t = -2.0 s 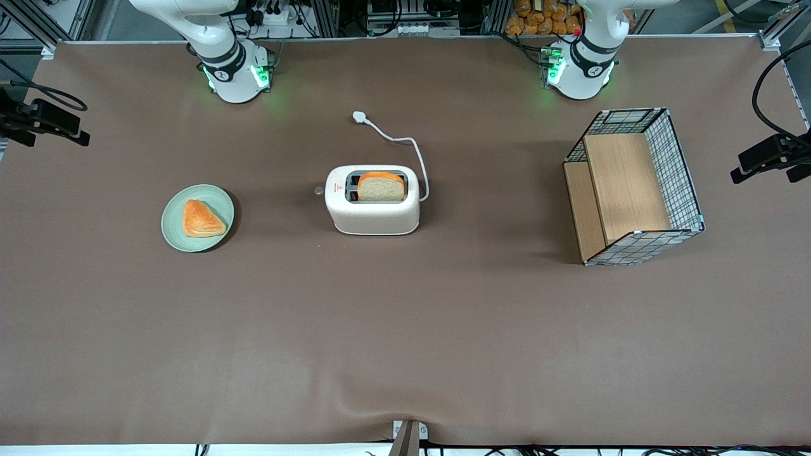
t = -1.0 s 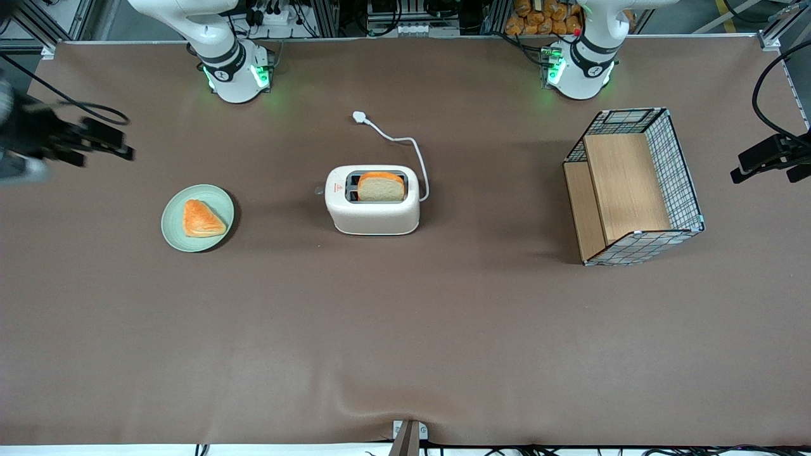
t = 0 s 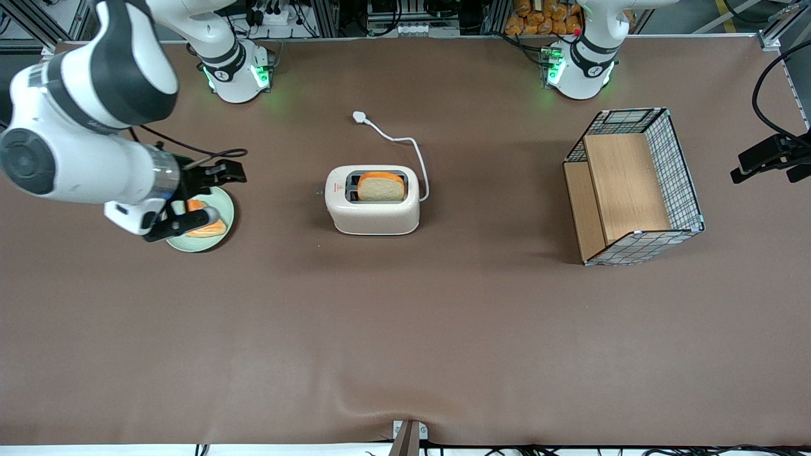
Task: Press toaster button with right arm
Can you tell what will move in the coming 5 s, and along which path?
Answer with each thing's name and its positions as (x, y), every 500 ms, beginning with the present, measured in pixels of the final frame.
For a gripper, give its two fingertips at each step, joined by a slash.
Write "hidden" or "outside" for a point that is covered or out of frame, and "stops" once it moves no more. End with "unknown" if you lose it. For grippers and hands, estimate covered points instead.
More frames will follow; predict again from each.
gripper: (211, 189)/(245, 177) (268, 177)/(272, 175) (281, 186)/(284, 184) (294, 183)/(297, 182) (305, 179)/(307, 179) (312, 180)/(313, 180) (314, 184)/(314, 184) (317, 185)/(317, 185) (318, 188)/(318, 188) stops

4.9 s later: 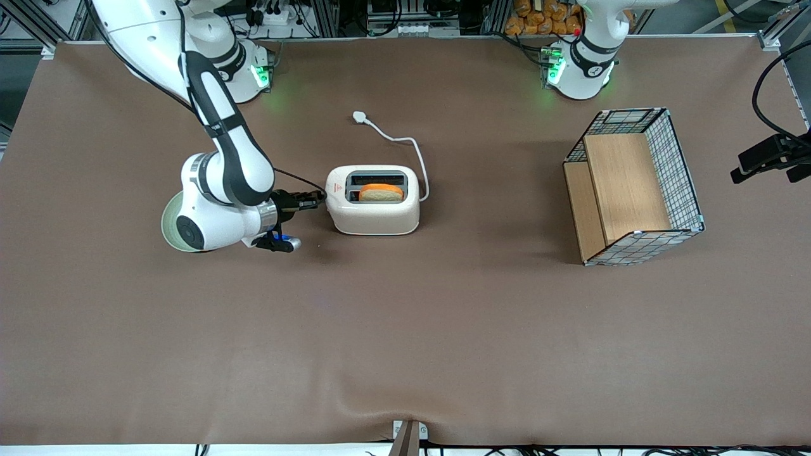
gripper: (320, 194)/(321, 194) (321, 195)/(322, 195) (322, 196)/(322, 196) (310, 199)/(315, 199) (274, 208)/(298, 212) (228, 224)/(261, 224) (169, 239)/(206, 239) (124, 223)/(163, 222) (94, 189)/(138, 187) (47, 162)/(98, 161) (38, 153)/(89, 155)

